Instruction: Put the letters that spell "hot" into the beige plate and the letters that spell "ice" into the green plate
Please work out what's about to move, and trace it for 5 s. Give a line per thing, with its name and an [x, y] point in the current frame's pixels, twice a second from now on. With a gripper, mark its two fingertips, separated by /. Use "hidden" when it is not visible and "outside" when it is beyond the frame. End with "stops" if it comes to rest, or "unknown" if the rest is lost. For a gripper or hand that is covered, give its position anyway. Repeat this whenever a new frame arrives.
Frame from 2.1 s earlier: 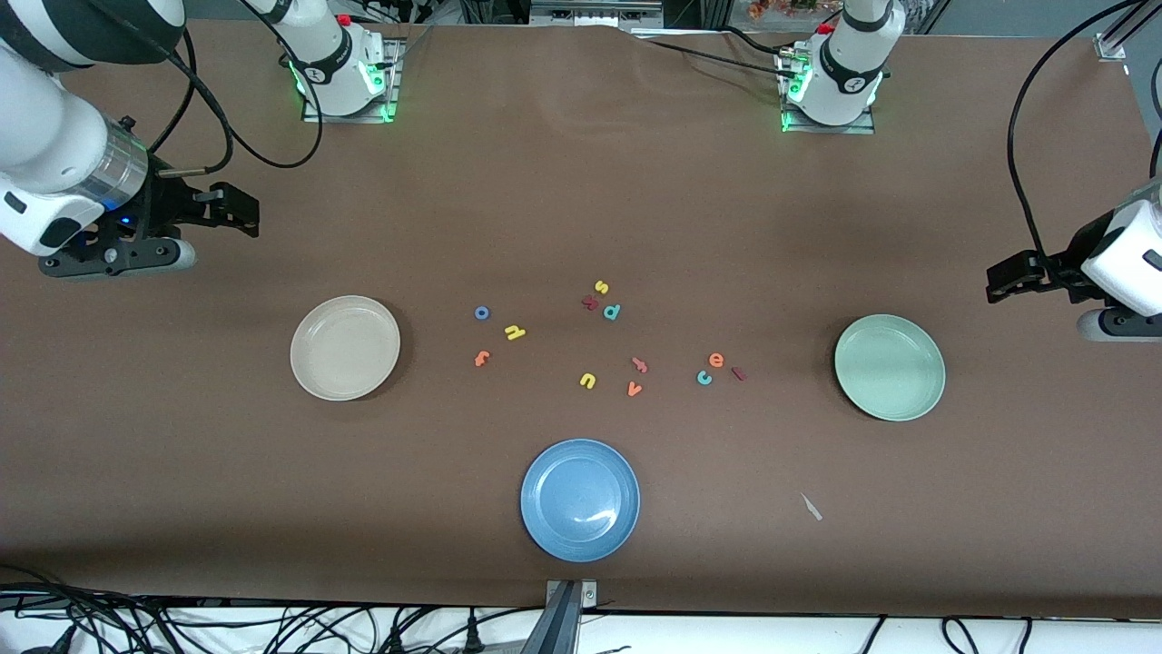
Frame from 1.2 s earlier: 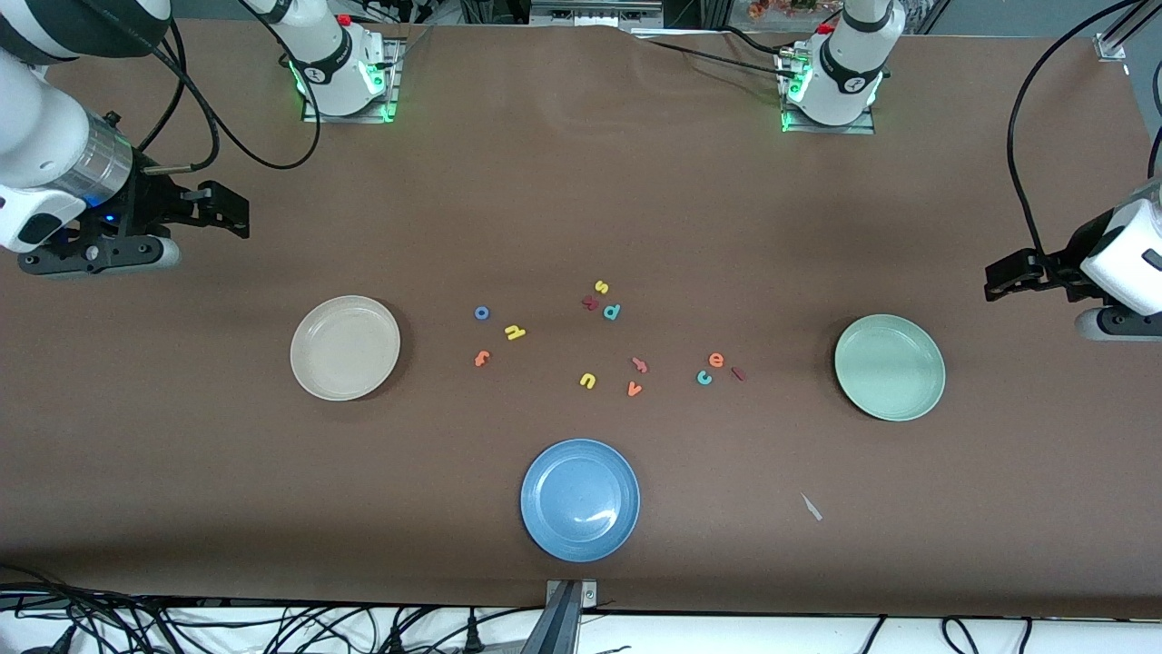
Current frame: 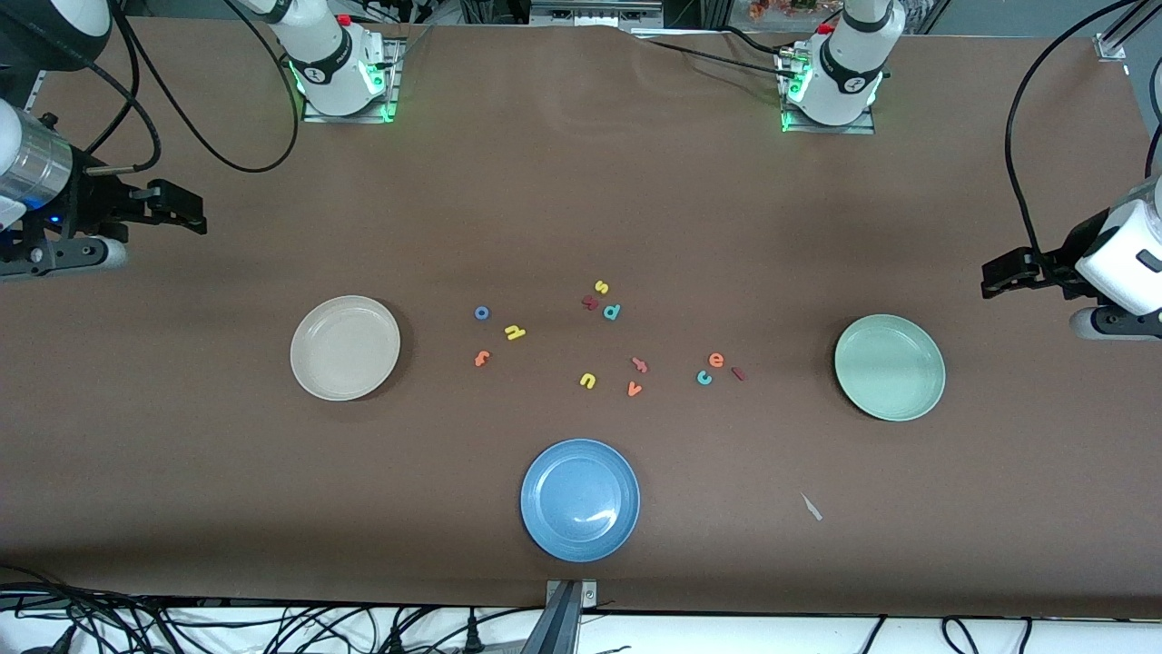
robot's left gripper: [986, 290]/[1062, 291] [983, 290]/[1057, 291] [982, 290]/[1057, 291] [981, 290]/[1055, 291] [982, 290]/[1056, 291] [986, 290]/[1059, 290] [1002, 289]/[1076, 290] stops
robot's right gripper: [130, 236]/[201, 228] [141, 225]/[211, 216] [147, 228]/[215, 219] [155, 229]/[223, 219] [159, 221]/[225, 211] [152, 215]/[218, 206] [151, 209]/[217, 200] [153, 196]/[219, 188] [143, 209]/[211, 200] stops

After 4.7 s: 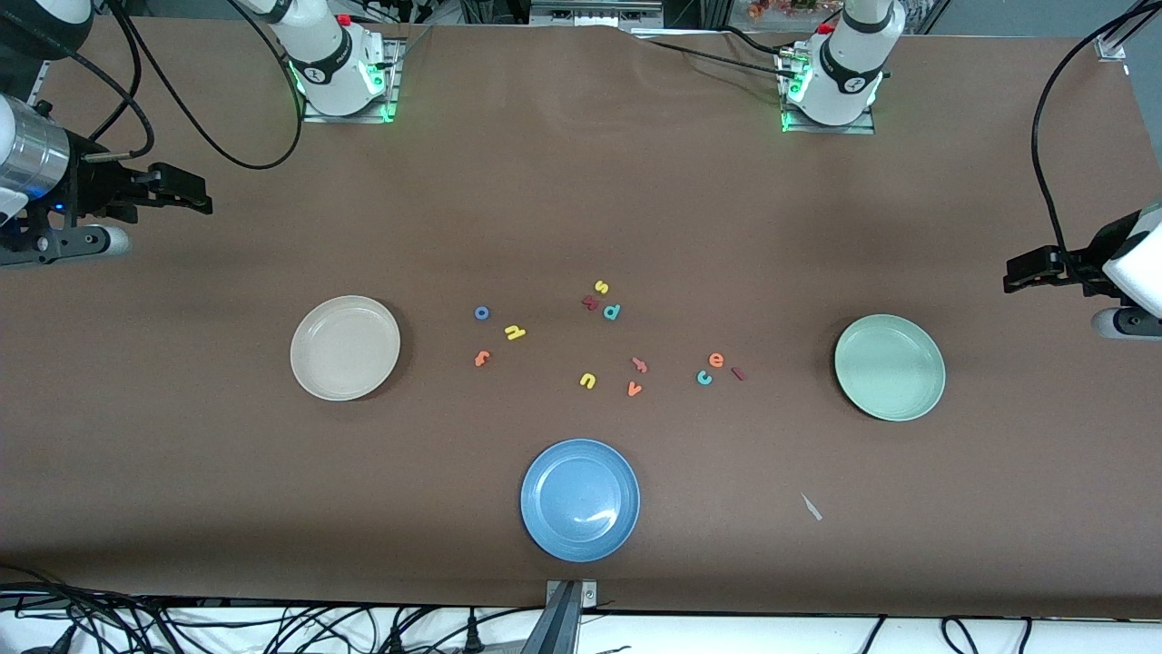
robot's right gripper: [140, 216]/[208, 208] [144, 219]/[212, 210] [189, 239]/[255, 232] [294, 254]/[358, 252] [370, 267]/[431, 265] [430, 267]/[483, 262] [430, 269]/[478, 264] [435, 302]/[482, 299] [445, 310]/[491, 309] [450, 308]/[495, 308] [459, 307]/[498, 307]

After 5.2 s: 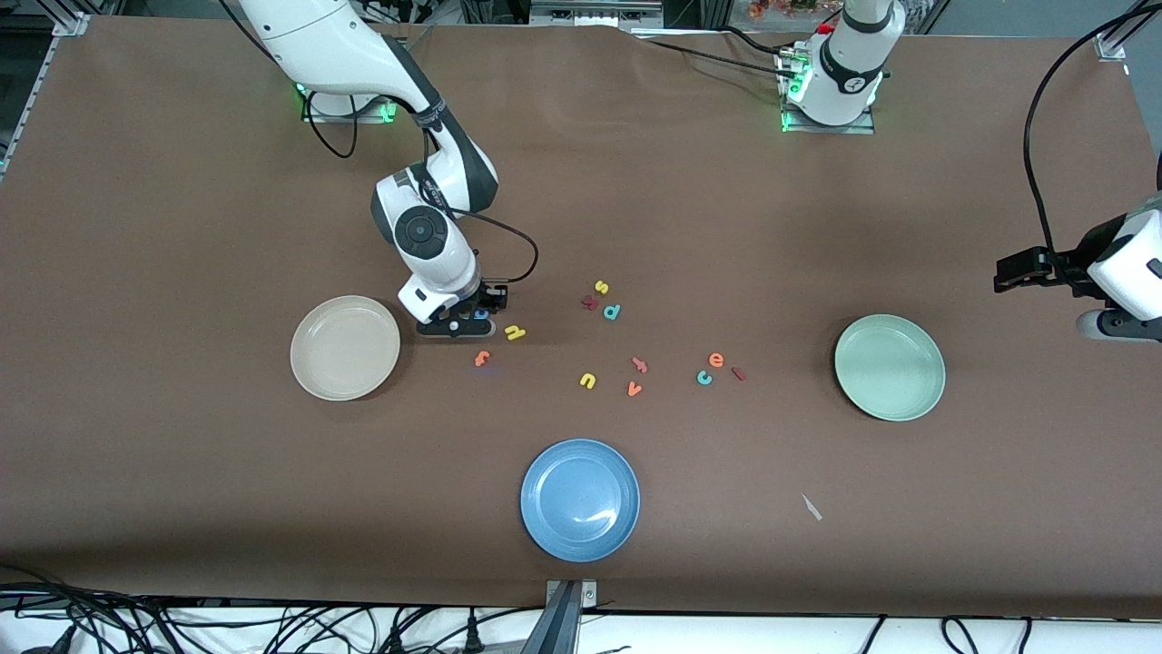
blue letter o: [481, 312] hidden hidden hidden [369, 331] hidden hidden hidden [369, 331] stops
robot's left gripper: [998, 285]/[1071, 289] [988, 289]/[1058, 293] [914, 323]/[974, 320] [804, 364]/[854, 345] [739, 385]/[777, 356] [707, 375]/[738, 352] [702, 370]/[729, 354] [702, 365]/[729, 357] [707, 364]/[732, 360] [705, 367]/[728, 363] [711, 367]/[722, 365]
robot's right gripper: [464, 310]/[492, 310] [468, 314]/[481, 314] [415, 319]/[429, 318] [350, 321]/[369, 318] [375, 313]/[410, 309] [415, 326]/[455, 333] [447, 345]/[483, 359] [460, 348]/[492, 362] [474, 351]/[501, 363] stops

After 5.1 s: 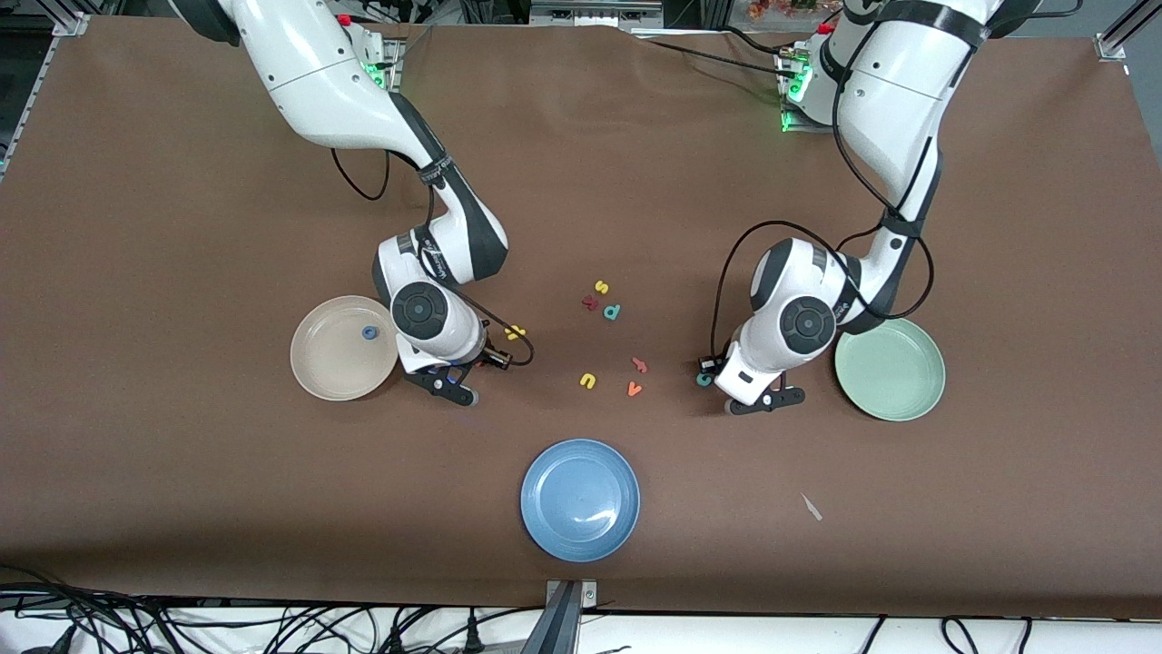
orange letter t: hidden hidden [468, 363] [437, 356] [404, 347] [381, 342] stops
robot's left gripper: [714, 368]/[726, 366] [798, 347]/[811, 345] [894, 344]/[907, 343] [896, 352]/[914, 351] [845, 371]/[891, 358] [775, 386]/[813, 357] [757, 390]/[789, 359] [750, 393]/[781, 362] [750, 394]/[781, 362] [750, 394]/[781, 362] [740, 393]/[768, 360]
robot's right gripper: [476, 352]/[494, 360] [477, 352]/[490, 357] [469, 355]/[478, 358] [369, 344]/[379, 344] [357, 330]/[383, 331] [402, 313]/[436, 319] [465, 306]/[497, 319] [491, 319]/[519, 336] [499, 322]/[525, 340] [502, 322]/[526, 339] [509, 329]/[520, 336]

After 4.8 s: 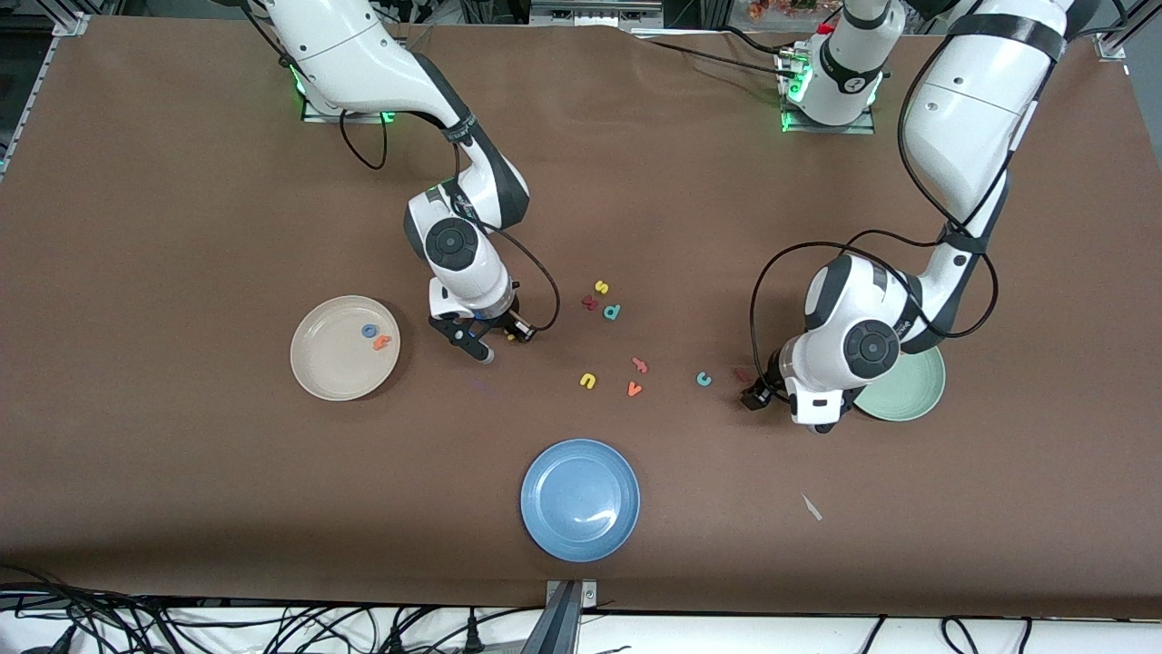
yellow letter h: [514, 332] hidden [370, 331] [353, 325] [343, 322] stops
dark red letter i: [739, 374] hidden hidden hidden hidden hidden hidden hidden [882, 340] hidden hidden
robot's left gripper: [746, 394]/[775, 360] [726, 392]/[752, 360] [730, 388]/[747, 368] [733, 384]/[742, 372] [735, 380]/[737, 377] [810, 368]/[813, 366] [894, 346]/[898, 345] [889, 345]/[900, 341] [834, 371]/[877, 350] [729, 393]/[761, 356] [697, 412]/[717, 373]
robot's right gripper: [506, 326]/[523, 338] [495, 337]/[505, 344] [391, 329]/[404, 333] [301, 320]/[331, 319] [288, 311]/[337, 311] [219, 247]/[279, 244] [171, 209]/[240, 206] [166, 198]/[237, 195] [168, 200]/[240, 196] [169, 203]/[241, 199] [174, 221]/[245, 217]

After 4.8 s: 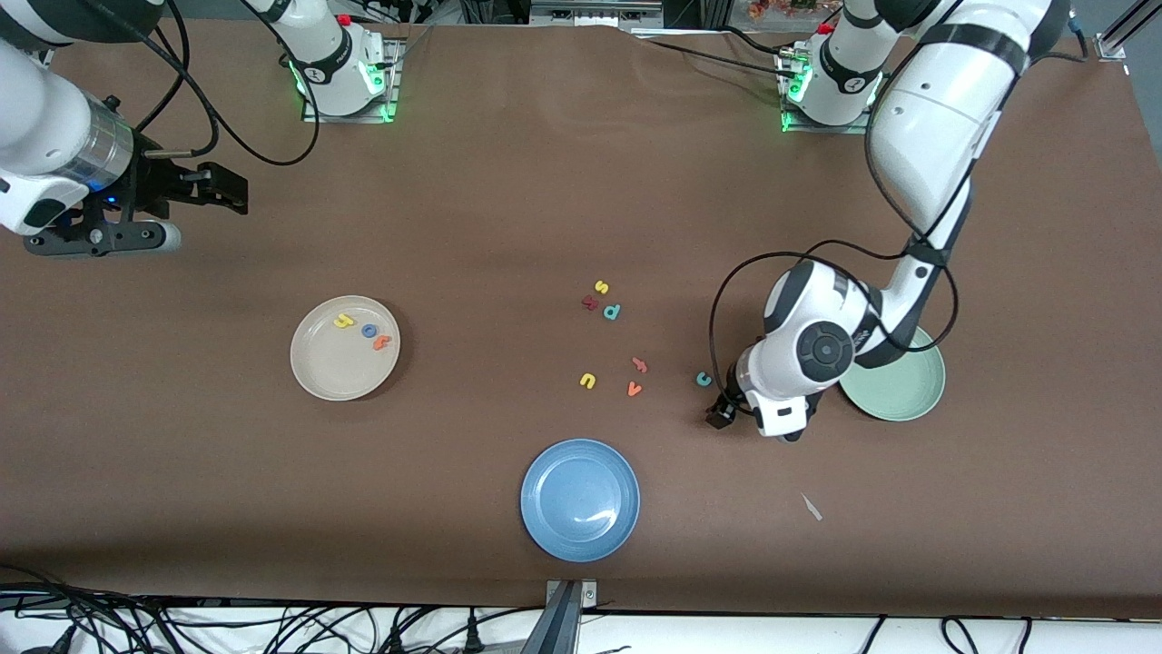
teal letter c: [703, 378] [703, 378] hidden hidden hidden hidden hidden [875, 358] stops
robot's left gripper: [709, 411]/[733, 371] [696, 410]/[715, 373] [695, 404]/[711, 375] [694, 392]/[700, 380] [719, 394]/[725, 385] [835, 364]/[845, 357] [886, 348]/[897, 344] [870, 362]/[895, 354] [907, 360]/[961, 344] [946, 334]/[1009, 315] [953, 316]/[1023, 311]
robot's right gripper: [171, 212]/[242, 208] [177, 230]/[247, 226] [179, 233]/[249, 229] [179, 233]/[249, 229] [178, 234]/[249, 230] [179, 235]/[249, 230] [180, 235]/[250, 231] [182, 238]/[251, 233] stops

